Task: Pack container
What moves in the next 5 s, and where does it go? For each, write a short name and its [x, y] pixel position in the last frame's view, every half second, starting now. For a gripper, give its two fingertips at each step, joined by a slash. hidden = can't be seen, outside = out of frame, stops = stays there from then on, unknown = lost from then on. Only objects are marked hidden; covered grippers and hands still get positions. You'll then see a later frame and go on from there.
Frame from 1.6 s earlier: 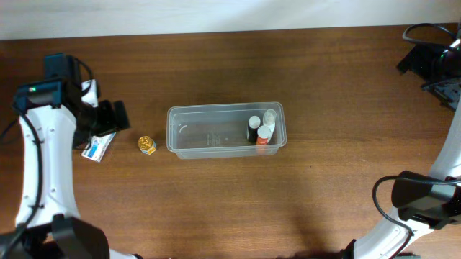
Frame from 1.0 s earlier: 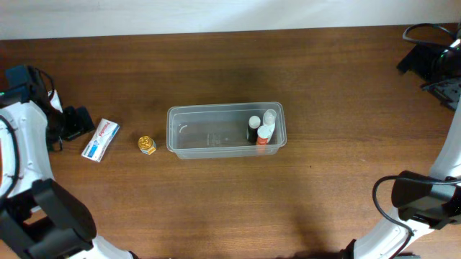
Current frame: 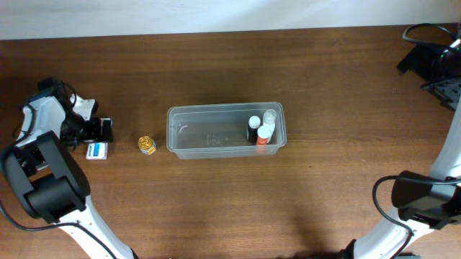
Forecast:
white and blue Panadol box: [99, 140] [102, 139] [106, 139] [101, 133] [128, 116] [166, 96] [190, 112] [201, 117] [205, 133] stops
robot's left gripper: [84, 143]/[114, 141] [93, 140]/[121, 134] [102, 143]/[116, 139] [101, 143]/[112, 139] [99, 112]/[111, 107] [160, 98]/[174, 98] [187, 112]/[201, 115] [199, 113]/[210, 122] [206, 118]/[213, 131] [209, 117]/[215, 129] [205, 99]/[216, 114]

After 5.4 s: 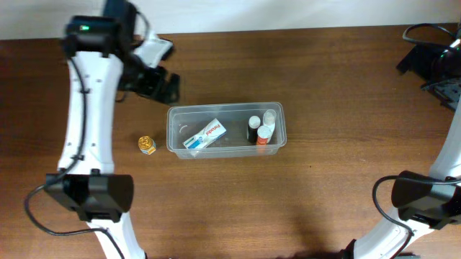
small gold-lidded jar: [147, 145] [147, 145] [147, 145] [147, 145] [147, 145] [144, 146] [139, 148] [130, 133] [150, 109] [184, 114] [191, 127]
robot's left gripper: [145, 89]/[178, 99] [119, 125]/[154, 121] [120, 133]/[153, 127] [126, 143]/[157, 136] [129, 150]/[159, 143] [131, 150]/[156, 144] [135, 149]/[146, 147] [127, 140]/[140, 137] [148, 105]/[162, 105] [182, 108]/[196, 109] [186, 127]/[199, 127]

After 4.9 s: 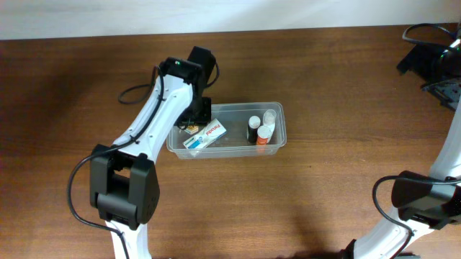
white and blue Panadol box: [205, 135] [205, 135] [207, 137] [207, 137] [210, 140] [214, 144] stops
small gold-lidded jar: [191, 126] [189, 130] [191, 134] [192, 134] [199, 132] [208, 133] [206, 131] stops
robot's left gripper: [186, 124]/[199, 125] [183, 129]/[196, 129] [183, 131]/[195, 130] [183, 131]/[195, 130] [191, 127]/[203, 128] [204, 128]/[216, 132] [199, 129]/[211, 131] [199, 129]/[213, 131] [197, 124]/[215, 126] [177, 106]/[215, 111] [139, 144]/[184, 145]

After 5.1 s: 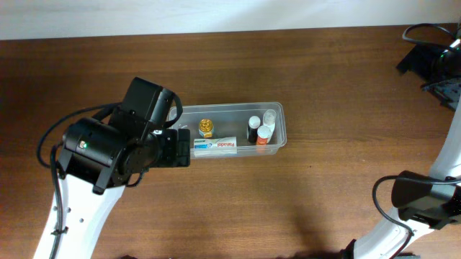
robot's left gripper: [137, 147]/[183, 147] [127, 150]/[174, 151] [99, 134]/[139, 122] [104, 146]/[144, 145] [109, 156]/[150, 157] [114, 165]/[153, 166] stops
robot's right gripper: [402, 74]/[437, 100] [402, 74]/[437, 100] [402, 74]/[437, 100] [402, 74]/[436, 100] [402, 74]/[436, 100] [402, 74]/[436, 100] [402, 74]/[436, 100] [402, 74]/[436, 100] [401, 74]/[436, 100] [387, 67]/[429, 90] [399, 82]/[449, 105]

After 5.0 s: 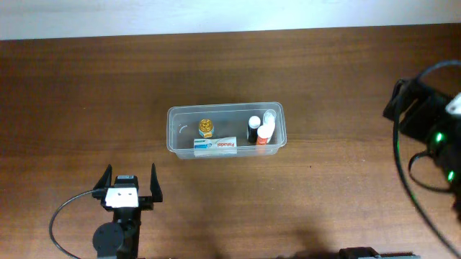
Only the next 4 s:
robot's right gripper: [398, 83]/[448, 105] [371, 118]/[417, 125] [337, 144]/[379, 139] [325, 152]/[364, 147] [327, 152]/[365, 150] [322, 158]/[359, 155] stops

